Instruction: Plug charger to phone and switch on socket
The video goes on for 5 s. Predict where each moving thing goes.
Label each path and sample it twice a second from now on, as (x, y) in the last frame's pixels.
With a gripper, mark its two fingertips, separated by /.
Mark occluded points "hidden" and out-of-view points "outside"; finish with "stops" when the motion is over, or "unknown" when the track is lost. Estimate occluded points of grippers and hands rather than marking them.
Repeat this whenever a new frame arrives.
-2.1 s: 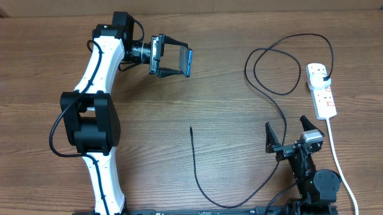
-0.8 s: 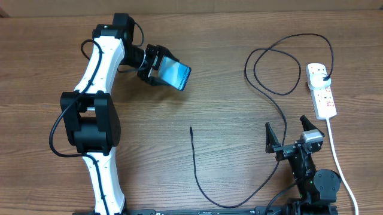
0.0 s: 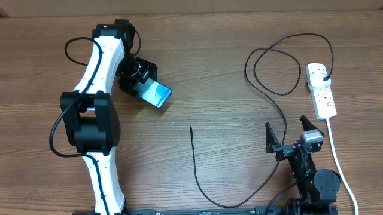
blue-screen Galaxy phone: (152, 91) (152, 91) (152, 91) (153, 91) (153, 91) (165, 87) (194, 87) (202, 88) (211, 93) (218, 94) (220, 94)
robot's left gripper: (143, 98)/(155, 82) (143, 98)/(155, 82) (143, 98)/(155, 82) (143, 98)/(155, 82) (145, 97)/(156, 81) (157, 93)/(168, 77) (185, 94)/(195, 76) (199, 97)/(207, 78) (209, 101)/(218, 83) (217, 102)/(225, 83) (218, 102)/(227, 84)
robot's right gripper: (269, 124)/(301, 117) (270, 123)/(302, 116) (281, 118)/(316, 114) (277, 96)/(311, 91) (248, 71)/(264, 72) (240, 68)/(248, 81) (218, 80)/(231, 93) (210, 86)/(227, 99) (215, 89)/(228, 99) (218, 92)/(227, 97) (222, 94)/(227, 97)

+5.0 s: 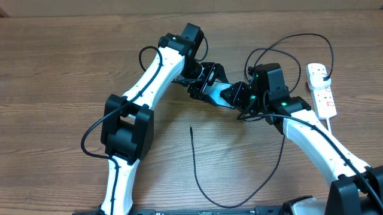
blue-screen Galaxy phone: (220, 94) (221, 94) (221, 94) (228, 85) (234, 76) (223, 60) (220, 54) stops
robot's left gripper: (218, 102)/(227, 84) (219, 102)/(227, 83) (218, 102)/(227, 83) (211, 101)/(224, 76) (194, 84)/(211, 60) (188, 63)/(205, 35) (193, 64)/(207, 33) (202, 64)/(215, 34) (205, 62)/(216, 38) (207, 55)/(212, 45) (209, 50)/(211, 46)
robot's right gripper: (222, 94)/(227, 97) (224, 96)/(226, 97) (225, 96)/(225, 96) (230, 95)/(230, 95) (238, 79)/(238, 79) (231, 63)/(231, 63) (225, 58)/(225, 58) (220, 59)/(220, 60) stops

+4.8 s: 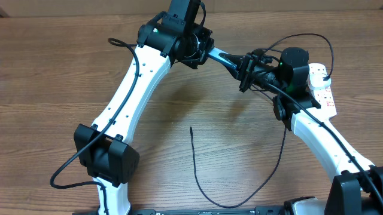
blue-screen Galaxy phone: (219, 57) (219, 55) (220, 54) (222, 51) (223, 49) (213, 44) (192, 38) (157, 39) (150, 40) (151, 41) (154, 42)
robot's left gripper: (208, 52)/(211, 46) (210, 49)/(211, 46) (210, 49)/(211, 46) (212, 45)/(213, 42) (214, 39)/(214, 38) (212, 37)/(213, 36) (181, 25)/(181, 25) (154, 28)/(154, 27) (151, 27)/(151, 27) (152, 29)/(152, 28) (157, 30)/(157, 30)
robot's right gripper: (220, 58)/(220, 58) (221, 57)/(221, 57) (221, 56)/(221, 57) (222, 54)/(222, 54) (224, 47)/(221, 55) (227, 37)/(217, 65) (229, 36)/(220, 67) (227, 45)/(227, 67) (218, 66)/(237, 82) (192, 115)/(219, 116) (188, 134)/(212, 132)

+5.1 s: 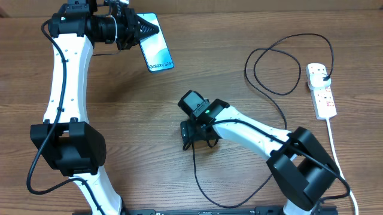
blue-screen Galaxy phone: (155, 42) (155, 42) (154, 42) (154, 42) (154, 40) (152, 34) (150, 23) (150, 17) (150, 13) (155, 13) (161, 14)
black charger cable plug: hidden hidden hidden hidden (181, 113) (174, 101) (166, 81) (167, 64) (174, 52) (176, 48) (176, 46)
robot's left gripper: (157, 30)/(157, 30) (157, 30)/(157, 30) (157, 30)/(157, 30) (157, 30)/(157, 30) (157, 29)/(157, 29) (157, 20)/(157, 20) (152, 5)/(152, 5) outside outside outside outside
robot's right gripper: (187, 136)/(212, 133) (189, 140)/(208, 136) (192, 136)/(196, 135) (195, 137)/(195, 137) (190, 127)/(190, 127) (172, 102)/(173, 102) (166, 87)/(166, 87) (167, 66)/(167, 66) (175, 55)/(175, 55) stops

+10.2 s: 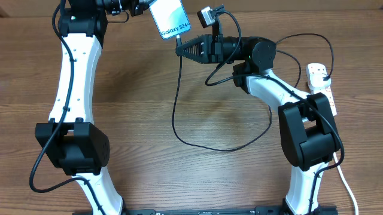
blue-screen Galaxy phone: (168, 11) (168, 12) (168, 12) (168, 13) (169, 15) (170, 16) (171, 18) (169, 19) (153, 17) (152, 19) (154, 26)
black charger cable plug: (179, 42) (179, 43) (178, 44) (178, 45) (178, 46) (178, 47) (178, 49) (176, 51) (162, 49) (161, 50) (163, 56)
robot's left gripper: outside outside outside outside outside outside outside outside outside outside (158, 7)/(158, 7)
robot's right gripper: (178, 49)/(178, 49) (178, 49)/(178, 49) (178, 50)/(178, 50) (178, 51)/(178, 51) (178, 52)/(178, 52) (178, 53)/(178, 53) (178, 54)/(178, 54) (184, 45)/(178, 51) (194, 37)/(189, 48) (198, 55)/(202, 74) (219, 71)/(235, 87)

